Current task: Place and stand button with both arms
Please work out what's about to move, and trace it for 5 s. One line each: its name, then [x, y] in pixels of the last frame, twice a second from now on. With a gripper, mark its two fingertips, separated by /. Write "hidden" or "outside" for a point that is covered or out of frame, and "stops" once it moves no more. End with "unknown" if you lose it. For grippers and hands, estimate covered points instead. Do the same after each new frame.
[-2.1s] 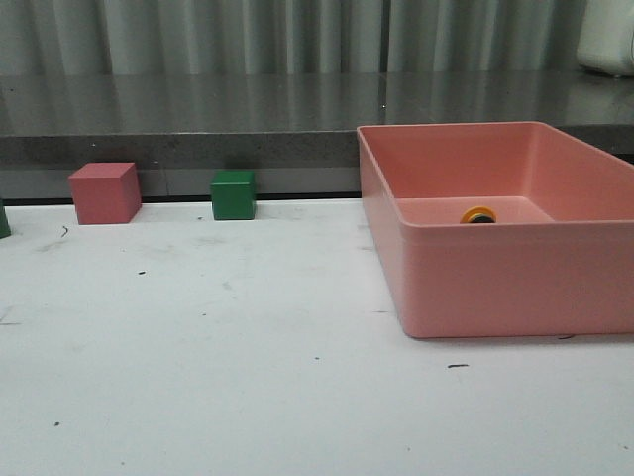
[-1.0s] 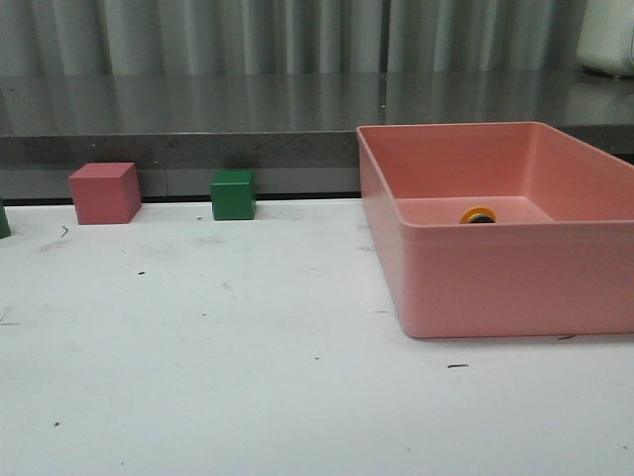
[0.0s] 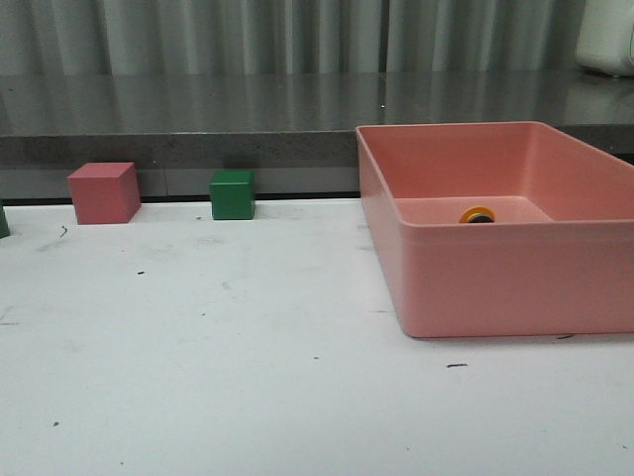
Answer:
yellow-capped push button: [487, 244] [487, 244] [487, 244] [487, 244] [487, 244] [490, 226] [433, 112] [248, 140] [188, 218] [228, 271] [235, 280]
robot's right gripper: outside outside outside [486, 144]/[557, 155] [454, 234]/[518, 242] [466, 232]/[504, 236] [447, 96]/[485, 103] [153, 114]/[203, 129] [209, 241]/[253, 245] [209, 269]/[255, 277] [178, 200]/[241, 216]

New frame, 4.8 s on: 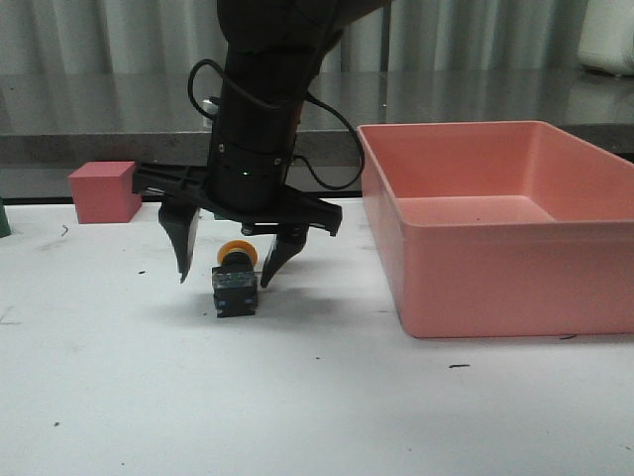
robot's left gripper: outside outside outside outside outside outside [60, 114]/[146, 101] [175, 252]/[249, 240] [211, 267]/[261, 259] [218, 273]/[265, 265] [232, 272]/[262, 268]
robot's right gripper: [193, 267]/[254, 279] [185, 79]/[200, 83] [395, 2]/[395, 2] outside outside stops

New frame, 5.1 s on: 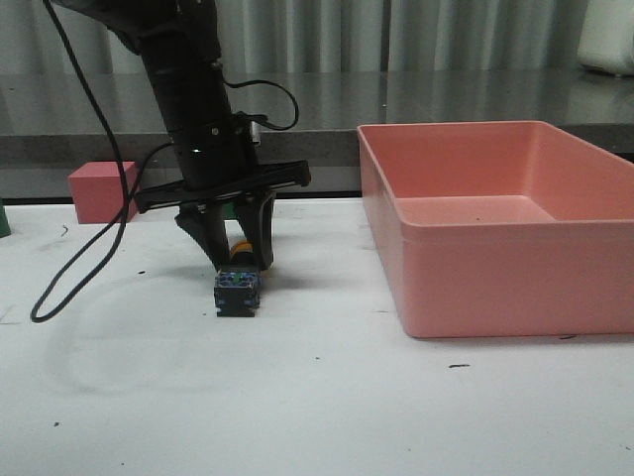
yellow-capped push button: [239, 281] [205, 143] [127, 102] [78, 108] [88, 184] [109, 250] [119, 262] [125, 263] stops
robot's left gripper: [233, 272]/[262, 267] [209, 139]/[237, 136] [113, 53]/[145, 51] [29, 45]/[61, 40] [80, 170]/[109, 169] [100, 246]/[128, 246] [95, 246]/[136, 246] [103, 232]/[149, 233] [87, 158]/[136, 158] outside outside

